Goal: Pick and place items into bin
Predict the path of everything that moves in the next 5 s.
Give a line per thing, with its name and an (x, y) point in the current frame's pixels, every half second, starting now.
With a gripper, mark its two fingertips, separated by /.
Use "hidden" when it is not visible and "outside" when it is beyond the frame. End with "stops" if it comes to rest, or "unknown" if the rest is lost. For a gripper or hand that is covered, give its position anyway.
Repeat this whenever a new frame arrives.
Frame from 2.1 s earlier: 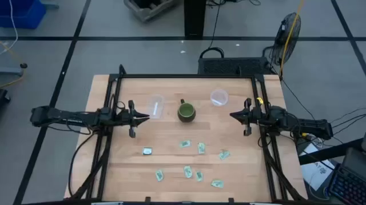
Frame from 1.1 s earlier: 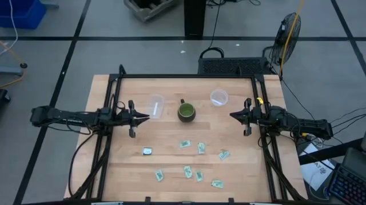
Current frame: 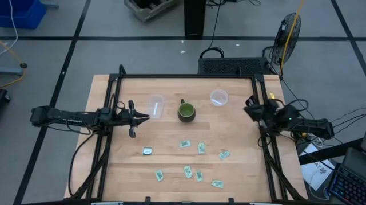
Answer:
small green packet: (224, 154) (224, 154) (224, 154) (224, 154) (224, 154) (224, 154) (224, 154) (224, 154) (218, 146) (218, 133) (217, 112)
robot's right gripper: (242, 110)/(242, 110) (223, 130)/(223, 130) (209, 148)/(208, 146) (215, 162)/(215, 153) (221, 163)/(221, 157) (222, 163)/(222, 157) (222, 160)/(222, 156) (221, 158)/(221, 157) (218, 153)/(218, 153) (212, 134)/(212, 134) (213, 108)/(213, 108)

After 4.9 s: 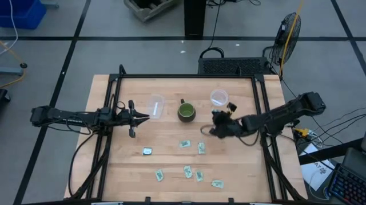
small green packet: (217, 112) hidden hidden hidden (218, 102) stops
robot's left gripper: (150, 116)/(150, 118) (150, 116)/(150, 118) (150, 116)/(150, 118) (150, 116)/(150, 118) (150, 116)/(150, 118) (150, 116)/(150, 118) (149, 113)/(149, 115) (147, 128)/(146, 130) (148, 145)/(148, 147) (148, 157)/(148, 159) (150, 152)/(150, 158)
robot's right gripper: (213, 111)/(213, 111) (215, 97)/(215, 97) (216, 97)/(216, 97) (211, 97)/(213, 95) (204, 113)/(205, 111) (206, 141)/(205, 138) (204, 159)/(203, 156) (204, 163)/(203, 159) stops

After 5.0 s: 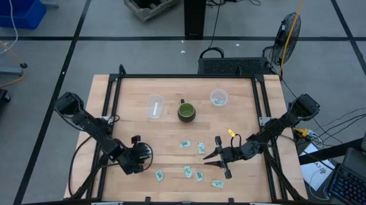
small dark-edged packet: (148, 151) (149, 151) (151, 150) hidden hidden hidden (157, 109) stops
robot's left gripper: (150, 152)/(150, 158) (150, 150)/(151, 156) (152, 149)/(152, 151) (156, 145)/(156, 146) (155, 118)/(155, 119) (154, 105)/(154, 105) (167, 122)/(168, 127) (166, 131)/(165, 142) stops
robot's right gripper: (204, 163)/(203, 159) (204, 163)/(203, 159) (204, 163)/(203, 159) (204, 163)/(203, 159) (204, 163)/(203, 159) (204, 163)/(203, 159) (202, 162)/(201, 158) (202, 161)/(201, 156) (202, 156)/(201, 151) (203, 153)/(202, 148) (202, 147)/(202, 145)

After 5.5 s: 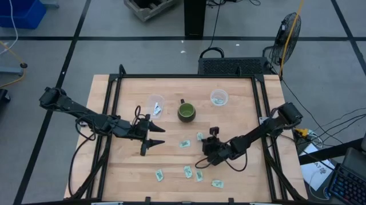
small green packet: (200, 137) (210, 122) hidden hidden (216, 101) stops
robot's left gripper: (166, 131)/(165, 142) (166, 131)/(165, 142) (166, 131)/(165, 142) (165, 132)/(165, 142) (166, 132)/(166, 142) (173, 133)/(174, 142) (178, 135)/(180, 142) (179, 138)/(183, 145) (181, 139)/(184, 146) (182, 141)/(183, 143) (183, 142)/(183, 142)
robot's right gripper: (202, 139)/(202, 139) (211, 123)/(211, 123) (215, 106)/(215, 106) (218, 98)/(218, 98) (212, 105)/(215, 102) (199, 125)/(200, 122) (201, 135)/(202, 132) (203, 141)/(204, 137) stops

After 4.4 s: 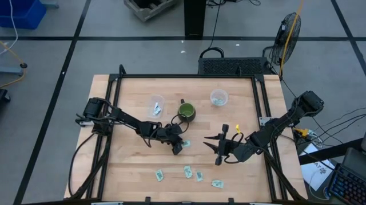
small green packet: (185, 144) (185, 144) (184, 143) hidden hidden hidden hidden (152, 110) stops
robot's left gripper: (182, 141)/(183, 143) (183, 142)/(183, 142) (181, 137)/(181, 137) (167, 121)/(167, 121) (153, 106)/(153, 106) (150, 105)/(152, 106) (168, 115)/(170, 117) (181, 129)/(181, 132) (180, 126)/(181, 129) stops
robot's right gripper: (203, 141)/(204, 138) (204, 142)/(205, 138) (204, 142)/(205, 138) (204, 142)/(205, 138) (204, 142)/(205, 138) (204, 149)/(204, 145) (206, 156)/(206, 152) (215, 176)/(214, 171) (213, 184)/(212, 179) (214, 182)/(214, 177) (212, 175)/(212, 174)

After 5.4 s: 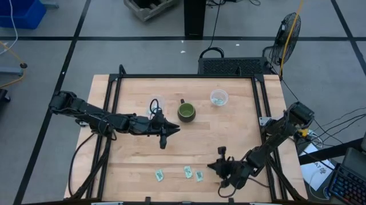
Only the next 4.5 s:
robot's left gripper: (180, 126)/(180, 129) (178, 127)/(179, 130) (178, 128)/(178, 131) (178, 128)/(178, 131) (178, 130)/(178, 133) (165, 147)/(165, 151) (153, 163)/(155, 170) (158, 171)/(159, 178) (154, 169)/(156, 176) (153, 158)/(154, 165)
robot's right gripper: (208, 166)/(208, 166) (210, 126)/(210, 126) (215, 99)/(215, 99) (215, 94)/(216, 93) (212, 98)/(217, 93) (201, 124)/(203, 117) (206, 142)/(207, 134) (208, 144)/(209, 137) stops

